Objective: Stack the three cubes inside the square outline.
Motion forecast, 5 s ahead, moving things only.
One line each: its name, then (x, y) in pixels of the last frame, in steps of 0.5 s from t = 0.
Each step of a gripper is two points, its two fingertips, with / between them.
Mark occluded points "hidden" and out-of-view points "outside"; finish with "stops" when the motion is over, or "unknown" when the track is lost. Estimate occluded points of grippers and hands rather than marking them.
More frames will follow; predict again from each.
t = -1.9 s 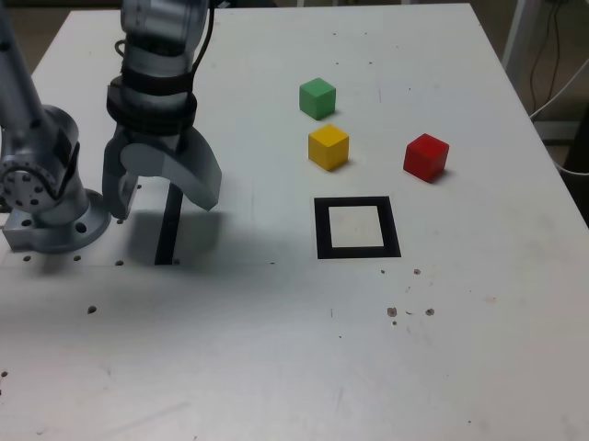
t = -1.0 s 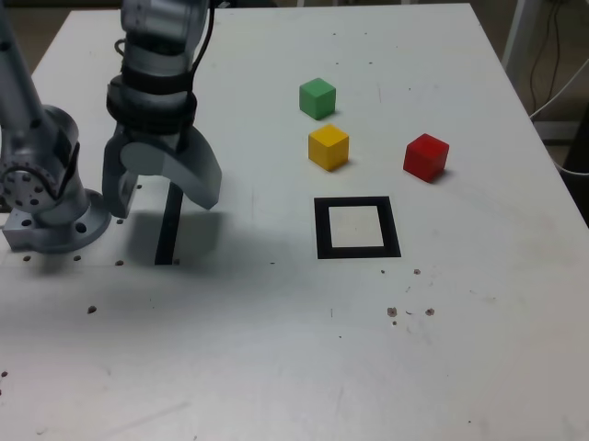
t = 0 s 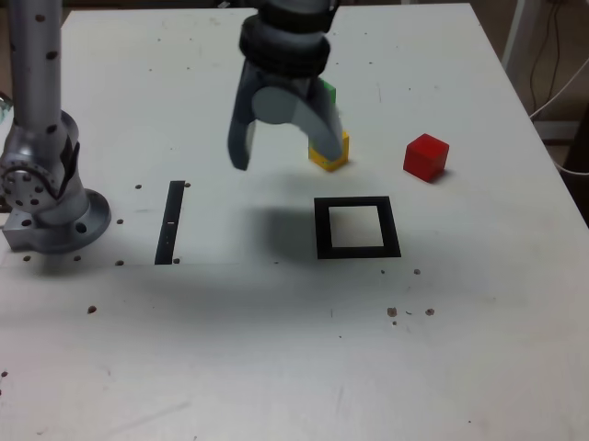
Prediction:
red cube: (426, 157) (426, 157) (426, 157) (426, 157) (426, 157) (426, 157) (426, 157) (426, 157) (424, 157) (415, 152) (405, 145)
gripper: (328, 178)/(249, 158) (391, 154)/(314, 135) (449, 138)/(373, 122) (472, 142)/(398, 127) (476, 145)/(402, 128) (471, 154)/(404, 123) (468, 157)/(404, 122) (462, 186)/(405, 149) (428, 172)/(404, 156) stops

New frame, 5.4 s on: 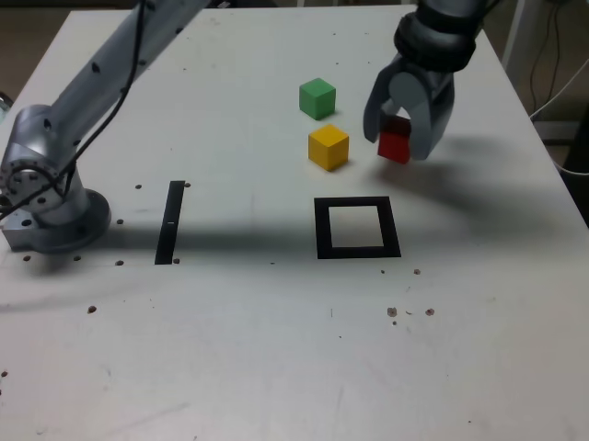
red cube: (397, 140) (382, 152) (367, 164) (352, 176) (356, 204) (357, 215) stops
gripper: (412, 157)/(388, 142) (373, 152)/(346, 138) (358, 163)/(327, 155) (365, 189)/(334, 182) (369, 219)/(339, 213) (370, 230)/(338, 225) (405, 233)/(331, 219) (389, 181)/(311, 170) (376, 140)/(303, 132) (371, 133)/(302, 123) (372, 132)/(303, 124)

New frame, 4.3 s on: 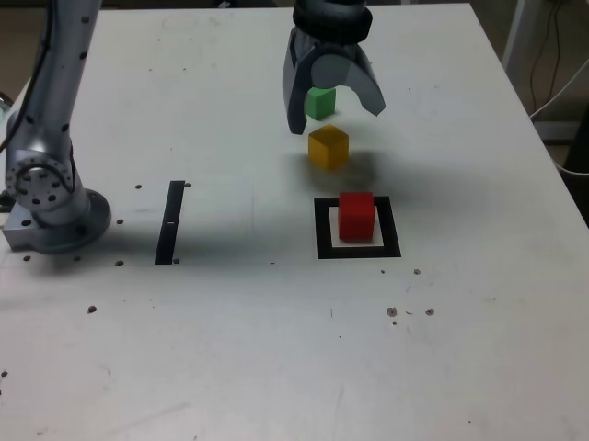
yellow cube: (329, 147) (329, 147) (329, 147) (329, 147) (329, 147) (329, 147) (331, 148) (331, 147) (329, 144) (329, 134) (342, 144)
gripper: (370, 133)/(301, 124) (372, 133)/(302, 123) (367, 122)/(303, 122) (360, 132)/(301, 134) (358, 150)/(299, 151) (357, 160)/(304, 161) (341, 162)/(307, 163) (330, 159)/(312, 161) (330, 159)/(312, 160) (332, 144)/(311, 144) (348, 159)/(324, 157)

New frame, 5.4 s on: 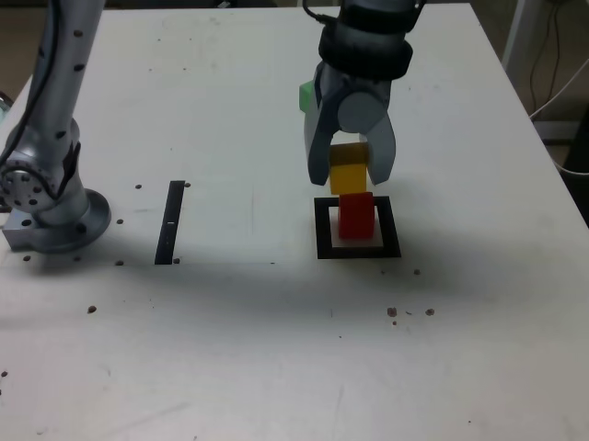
yellow cube: (348, 168) (355, 185) (357, 187) stops
gripper: (355, 183)/(329, 179) (359, 199)/(334, 194) (367, 201)/(339, 196) (404, 209)/(330, 195) (406, 197)/(325, 183) (372, 135)/(292, 125) (347, 101)/(276, 93) (359, 85)/(294, 78) (363, 80)/(301, 73) (346, 79)/(294, 80) (344, 83)/(293, 85)

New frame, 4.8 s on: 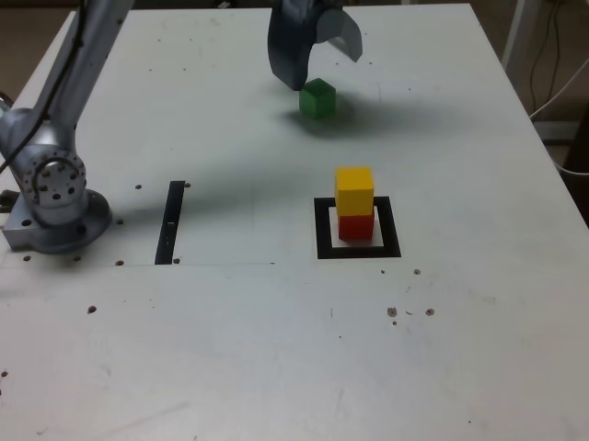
green cube: (318, 98) (318, 98) (318, 98) (319, 98) (321, 93) (322, 84) (337, 84) (352, 85) (353, 119) (348, 142) (352, 155)
gripper: (343, 82)/(292, 83) (340, 102)/(291, 101) (339, 108)/(294, 107) (324, 111)/(297, 111) (321, 115)/(306, 116) (321, 99)/(306, 100) (331, 87)/(313, 88) (354, 104)/(334, 104) (357, 138)/(333, 135) (347, 167)/(323, 163) (354, 173)/(329, 170)

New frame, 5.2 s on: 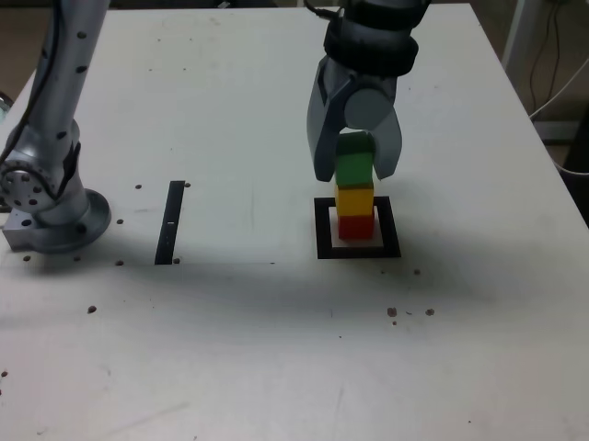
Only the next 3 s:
gripper: (360, 178)/(332, 175) (402, 185)/(326, 174) (397, 164)/(316, 156) (363, 139)/(278, 133) (283, 147)/(196, 138) (230, 188)/(146, 180) (222, 212)/(141, 205)

